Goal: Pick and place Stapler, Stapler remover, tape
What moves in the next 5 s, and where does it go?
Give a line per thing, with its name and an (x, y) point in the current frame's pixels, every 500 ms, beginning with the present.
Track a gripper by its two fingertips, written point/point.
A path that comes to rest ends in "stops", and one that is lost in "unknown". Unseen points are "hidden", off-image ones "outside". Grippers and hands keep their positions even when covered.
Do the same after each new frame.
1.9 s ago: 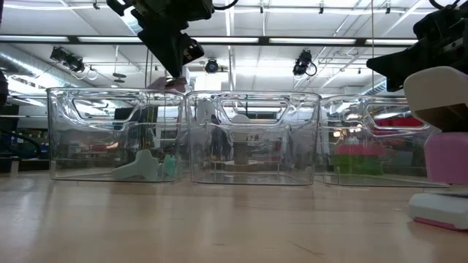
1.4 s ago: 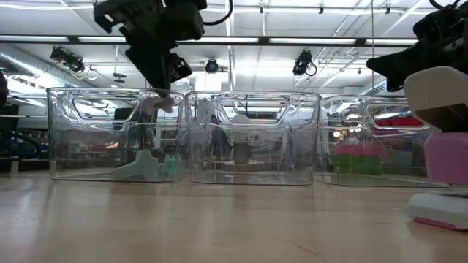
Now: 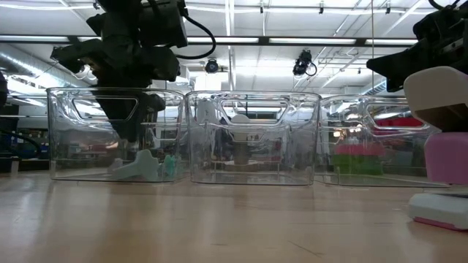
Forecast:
robot's left gripper: (134, 139)/(126, 136) (147, 97)/(138, 90) (150, 58)/(148, 57) (148, 47)/(148, 47) (125, 67)/(125, 67) (113, 65)/(113, 65) (116, 51)/(115, 51) (114, 47)/(114, 47) (109, 56)/(109, 56) (108, 54)/(108, 54) (109, 52)/(107, 50)

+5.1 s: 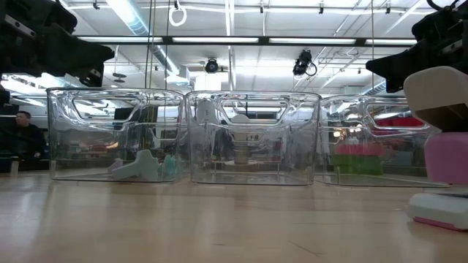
robot's right gripper: (368, 66)/(366, 67) (368, 66)/(367, 67) (368, 66)/(367, 67) (367, 60)/(366, 61) (371, 29)/(369, 30) outside outside outside outside outside outside

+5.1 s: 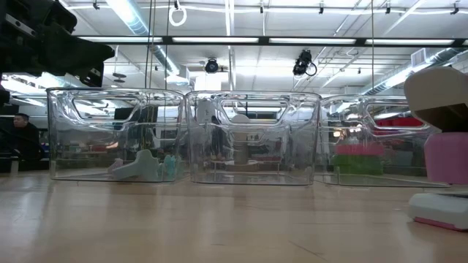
robot's right gripper: outside (348, 6)/(348, 7) (345, 42)/(345, 43) (334, 66)/(335, 67) (331, 93)/(333, 94) (331, 113)/(340, 117) (331, 130)/(343, 134) (339, 138)/(351, 139) (342, 150)/(353, 150) (341, 151)/(350, 151) (343, 151)/(348, 151)

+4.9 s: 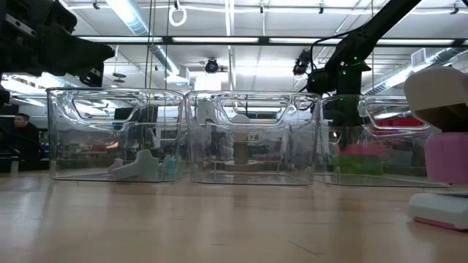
pink tape roll: (359, 150) (359, 150) (358, 142) (349, 126) (328, 107) (308, 97) (287, 85) (262, 80) (244, 80) (247, 97) (251, 128)
robot's right gripper: (342, 151)/(348, 151) (344, 151)/(348, 151) (346, 151)/(350, 151) (336, 124)/(340, 124) (321, 105)/(322, 106) (313, 98)/(310, 98) (299, 88)/(295, 88) (270, 77)/(266, 79) (254, 81)/(250, 83) (265, 96)/(260, 98) (273, 133)/(266, 134)

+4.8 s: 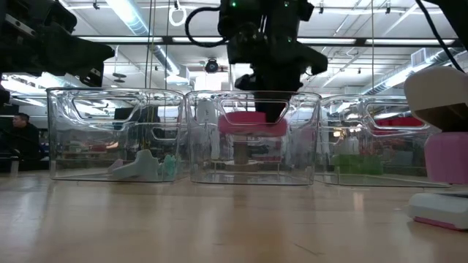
pink tape roll: (252, 124) (250, 137) (256, 159) (250, 168) stops
robot's right gripper: (272, 125)/(265, 126) (273, 134)/(265, 135) (273, 133)/(259, 135) (268, 110)/(254, 113) (265, 91)/(259, 94) (270, 99)/(272, 103) (278, 104)/(283, 108) (283, 85)/(287, 88) (294, 71)/(296, 71) (304, 61)/(304, 61) (319, 64)/(320, 64)

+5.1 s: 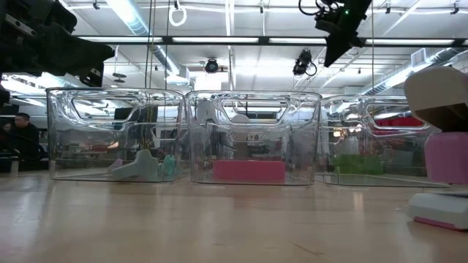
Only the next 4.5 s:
robot's right gripper: (324, 67)/(325, 67) (343, 73)/(343, 73) (339, 90)/(339, 90) (335, 106)/(335, 106) (354, 126)/(354, 126) (347, 128)/(347, 128) (353, 130)/(354, 130) (360, 139)/(368, 139) (353, 139)/(368, 139) (365, 151)/(381, 151)

